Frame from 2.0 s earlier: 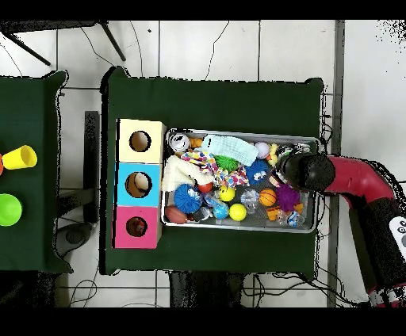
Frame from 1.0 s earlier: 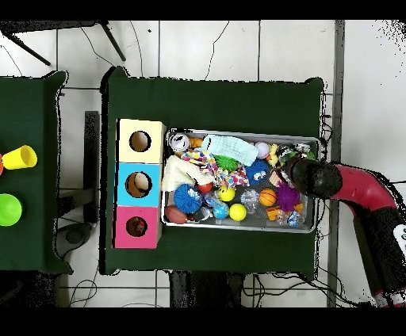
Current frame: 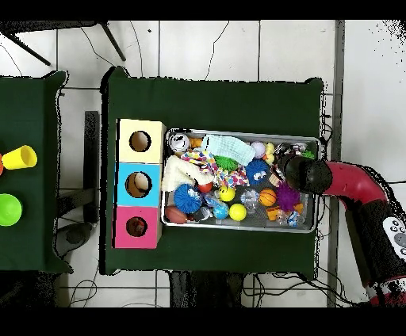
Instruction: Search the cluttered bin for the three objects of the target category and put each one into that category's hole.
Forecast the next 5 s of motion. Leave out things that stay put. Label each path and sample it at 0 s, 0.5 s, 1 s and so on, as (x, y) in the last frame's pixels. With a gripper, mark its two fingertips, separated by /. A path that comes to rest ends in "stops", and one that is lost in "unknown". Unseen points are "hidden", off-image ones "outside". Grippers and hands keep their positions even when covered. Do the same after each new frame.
gripper: (276, 164)/(284, 156) (276, 164)/(284, 156) (277, 164)/(285, 156) (279, 162)/(287, 153) (282, 159)/(289, 150) (280, 156)/(288, 146) (273, 154)/(281, 144) (268, 155)/(276, 146) (262, 161)/(269, 152) (259, 162)/(267, 154) (262, 159)/(270, 150)

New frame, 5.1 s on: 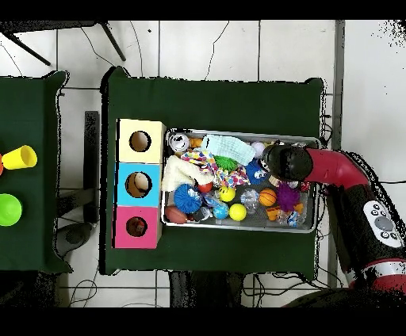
gripper: (263, 157)/(271, 148) (268, 155)/(276, 146) (270, 154)/(278, 145) (273, 152)/(279, 145) (277, 148)/(277, 148) (273, 148)/(273, 148) (267, 145)/(267, 145) (259, 140)/(259, 140) (227, 147)/(227, 147) (191, 162)/(191, 162) (173, 181)/(173, 181)

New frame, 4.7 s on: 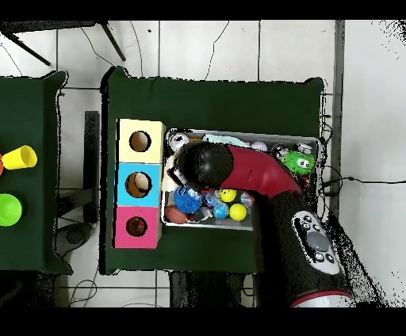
gripper: (185, 166)/(185, 166) (171, 185)/(171, 185) (164, 195)/(164, 195) (142, 202)/(142, 202) (131, 207)/(131, 207) (142, 211)/(142, 211) (145, 212)/(145, 212) (144, 213)/(144, 213) (143, 213)/(143, 213) (139, 220)/(139, 220) (134, 232)/(134, 232)

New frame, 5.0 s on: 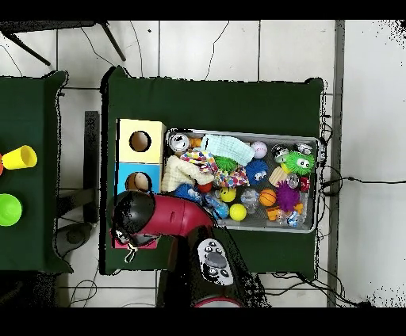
gripper: (134, 232)/(134, 232) (138, 229)/(138, 229) (142, 220)/(142, 220) (141, 221)/(141, 220) (135, 225)/(143, 220) (135, 225)/(143, 220) (141, 219)/(141, 219) (142, 220)/(142, 220) (145, 216)/(145, 216) (147, 214)/(147, 214) (153, 208)/(153, 208)

